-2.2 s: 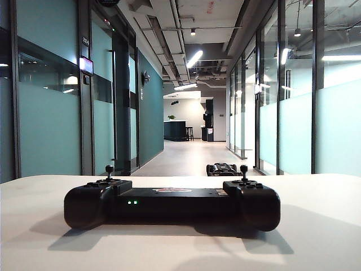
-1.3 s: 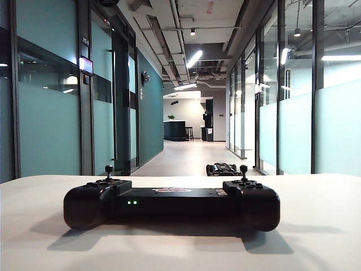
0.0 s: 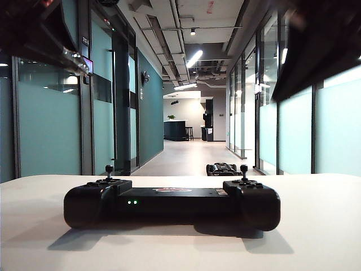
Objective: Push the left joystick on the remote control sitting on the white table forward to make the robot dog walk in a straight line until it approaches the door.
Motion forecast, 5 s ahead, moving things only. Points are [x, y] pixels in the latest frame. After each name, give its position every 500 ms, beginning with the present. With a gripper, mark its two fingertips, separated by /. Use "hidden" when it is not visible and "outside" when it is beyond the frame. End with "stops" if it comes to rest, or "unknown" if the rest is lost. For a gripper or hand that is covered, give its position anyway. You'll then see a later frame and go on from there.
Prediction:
black remote control: [172, 205] [172, 205] [172, 205] [172, 205] [173, 205] [178, 204] [183, 203] stops
robot's left gripper: [87, 72]/[87, 72] [88, 71]/[88, 71] [90, 70]/[90, 70] [90, 69]/[90, 69] [90, 69]/[90, 69] [91, 70]/[91, 70] [108, 136]/[108, 136] [128, 163]/[128, 163] [133, 180]/[133, 180] [136, 176]/[136, 176] [139, 178]/[139, 178]
robot's right gripper: [278, 101]/[280, 102] [226, 136]/[296, 158] [226, 185]/[296, 193] [224, 196]/[288, 202] [233, 219]/[281, 223] [239, 217]/[274, 221] [247, 216]/[283, 219] stops

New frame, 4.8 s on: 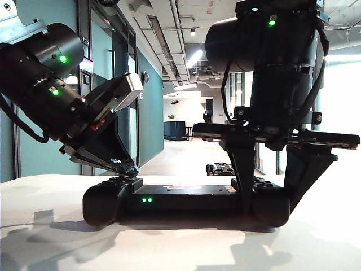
black robot dog: [222, 170] [222, 168] [223, 165] [223, 162] [224, 159] [224, 157] [225, 154] stops
robot's left gripper: [139, 178]/[139, 178] [139, 178]/[139, 178] [139, 178]/[139, 178] [139, 178]/[139, 178] [139, 178]/[139, 178] [139, 178]/[139, 178] [139, 115]/[139, 115] [88, 11]/[88, 11] outside outside [11, 9]/[11, 9]
robot's right gripper: [246, 216]/[282, 219] [246, 216]/[282, 219] [246, 216]/[282, 219] [246, 216]/[282, 219] [246, 216]/[282, 219] [246, 216]/[282, 219] [246, 216]/[282, 219] [237, 213]/[282, 218] [233, 165]/[282, 170] [294, 69]/[296, 70] [283, 23]/[284, 23]

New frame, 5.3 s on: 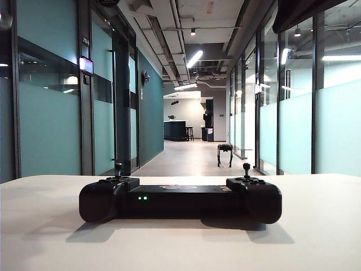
robot's left gripper: [6, 26]/[6, 26] [6, 22]/[6, 22] outside outside outside outside stops
robot's right gripper: [282, 25]/[283, 26] [282, 25]/[283, 26] [281, 25]/[283, 26] [281, 25]/[283, 25] [281, 25]/[283, 25] [281, 25]/[283, 25] [321, 21]/[323, 21] outside outside outside outside

